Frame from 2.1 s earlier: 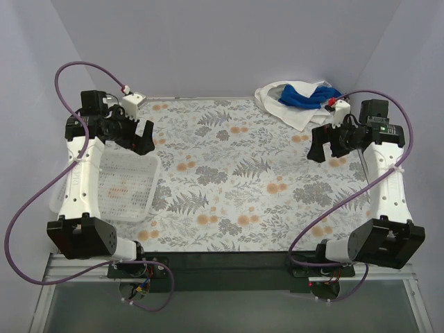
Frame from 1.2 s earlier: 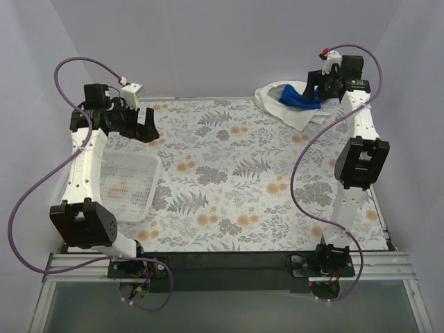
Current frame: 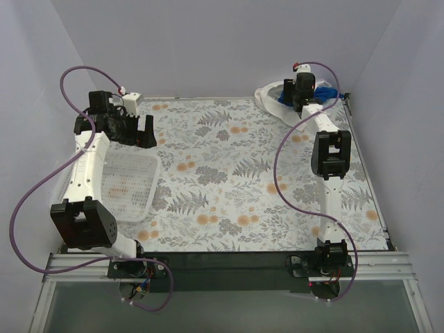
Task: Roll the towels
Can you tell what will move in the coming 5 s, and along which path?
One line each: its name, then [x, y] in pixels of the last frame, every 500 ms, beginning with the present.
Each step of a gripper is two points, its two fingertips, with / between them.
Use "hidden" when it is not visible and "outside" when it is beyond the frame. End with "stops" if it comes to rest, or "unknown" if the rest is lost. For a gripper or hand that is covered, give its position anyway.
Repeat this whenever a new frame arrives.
blue towel: [309, 96] [322, 81] [334, 66] [327, 80] [290, 138] [269, 174] [274, 175] [275, 177] [261, 178] [250, 179] [250, 179]
robot's left gripper: [134, 139]/[157, 143] [134, 142]/[157, 146] [133, 142]/[157, 146] [135, 136]/[158, 142] [150, 128]/[167, 139] [214, 161]/[218, 178] [219, 162]/[225, 171] [223, 165]/[223, 166] [199, 156]/[200, 157] [197, 150]/[198, 151] [196, 149]/[197, 150]
robot's right gripper: [288, 96]/[301, 96] [289, 97]/[296, 97] [315, 82]/[316, 82] [347, 34]/[348, 34] [301, 103]/[302, 103] [306, 157]/[306, 157] [315, 172]/[326, 168] [318, 172]/[330, 167] [301, 181]/[302, 180] [287, 197]/[295, 188] [303, 205]/[310, 199]

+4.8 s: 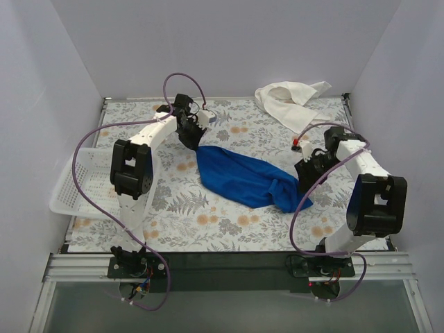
blue towel: [250, 179] [250, 179] [250, 178] [272, 130] [268, 146] [263, 162] [261, 171] stops
robot's left gripper: [196, 149]/[197, 150] [196, 149]/[197, 150] [194, 143]/[195, 145] [185, 107]/[187, 109] [169, 121]/[171, 123] [182, 134]/[183, 135] [190, 124]/[200, 133] [185, 138]/[189, 143] [192, 191]/[193, 194] [191, 191]/[192, 193] [181, 195]/[182, 197]
robot's right gripper: [299, 192]/[305, 187] [305, 205]/[312, 199] [311, 199]/[311, 199] [348, 117]/[349, 116] [361, 140]/[362, 139] [342, 156]/[342, 155] [321, 136]/[335, 124] [329, 163]/[334, 159] [323, 199]/[325, 198] [322, 204]/[322, 203] [326, 209]/[327, 209]

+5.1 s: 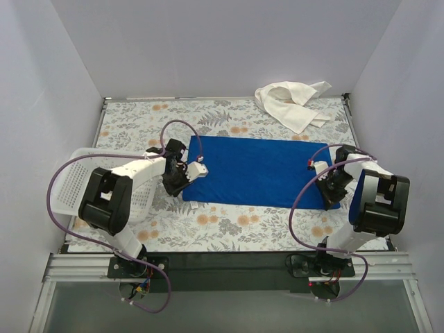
blue towel: [261, 171] [261, 171] [261, 171] [261, 171] [261, 171] [261, 171] [260, 168] [257, 158] [256, 156] [255, 163] [255, 167]
robot's left gripper: [176, 194]/[177, 196] [186, 157]/[189, 165] [189, 136]/[194, 142] [190, 131]/[195, 136] [191, 131]/[197, 137] [192, 129]/[198, 134] [194, 136]/[195, 137] [187, 128]/[188, 129] [186, 123]/[187, 124] [180, 135]/[181, 137] [181, 159]/[181, 160]
robot's right gripper: [326, 209]/[327, 209] [324, 169]/[333, 164] [330, 140]/[336, 137] [325, 144]/[331, 142] [324, 143]/[325, 143] [324, 143]/[325, 143] [324, 144]/[325, 143] [322, 133]/[322, 133] [324, 125]/[324, 125] [329, 132]/[329, 132] [325, 160]/[326, 160]

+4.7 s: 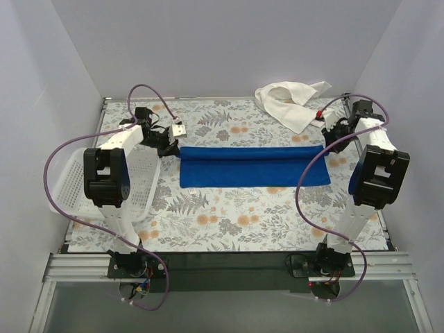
robot's left gripper: [180, 153]/[180, 155] [186, 162]/[186, 164] [185, 151]/[185, 153] [181, 163]/[180, 165] [182, 174]/[182, 175] [182, 172]/[182, 174] [182, 173]/[182, 174] [184, 174]/[183, 181] [191, 163]/[191, 169] [194, 178]/[195, 181] [195, 175]/[196, 179]
robot's right gripper: [327, 151]/[327, 150] [326, 160]/[326, 160] [327, 156]/[328, 155] [332, 157]/[333, 157] [328, 171]/[328, 171] [328, 174]/[328, 173] [330, 173]/[330, 172] [329, 179]/[333, 172] [322, 164]/[325, 161] [321, 186]/[323, 184] [325, 189]/[328, 185]

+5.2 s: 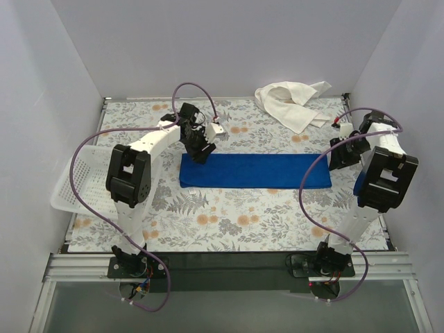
blue towel: [255, 171] [255, 171] [256, 171] [262, 171] [258, 171] [252, 171] [246, 171] [245, 171] stops
robot's left gripper: [201, 154]/[205, 163] [201, 152]/[206, 161] [201, 152]/[206, 161] [198, 146]/[208, 163] [190, 144]/[203, 157] [186, 142]/[199, 154] [186, 142]/[199, 154] [186, 142]/[199, 154] [198, 153]/[205, 162] [207, 168]/[208, 169] [218, 143]/[220, 145]
robot's right gripper: [330, 169]/[337, 168] [324, 176]/[330, 176] [327, 176]/[327, 176] [333, 172]/[333, 172] [288, 167]/[288, 167] [265, 169]/[266, 169] [259, 171]/[259, 171] [255, 174]/[256, 174] [258, 160]/[261, 160] [283, 172]/[284, 172] [263, 202]/[265, 201]

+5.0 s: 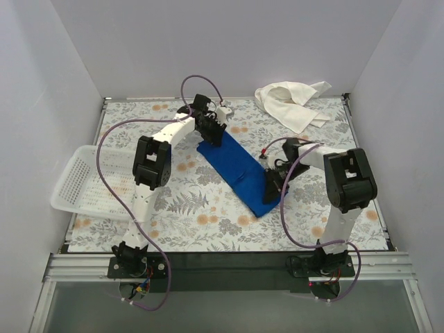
blue towel: [242, 173] [241, 171] [240, 170] [233, 162] stops
robot's left gripper: [218, 143]/[220, 145] [215, 140]/[216, 142] [217, 150]/[218, 151] [216, 132]/[227, 144] [216, 131]/[221, 146] [228, 200]/[224, 213] [232, 203]/[231, 209] [230, 209]/[229, 211] [230, 215]/[230, 217] [235, 190]/[234, 192] [233, 166]/[233, 168]
robot's right gripper: [263, 202]/[265, 201] [262, 184]/[264, 183] [262, 201]/[263, 201] [243, 206]/[245, 206] [239, 168]/[242, 167] [240, 180]/[243, 180] [240, 180]/[243, 180] [240, 185]/[243, 185] [242, 190]/[247, 188] [246, 175]/[253, 172] [253, 159]/[262, 155]

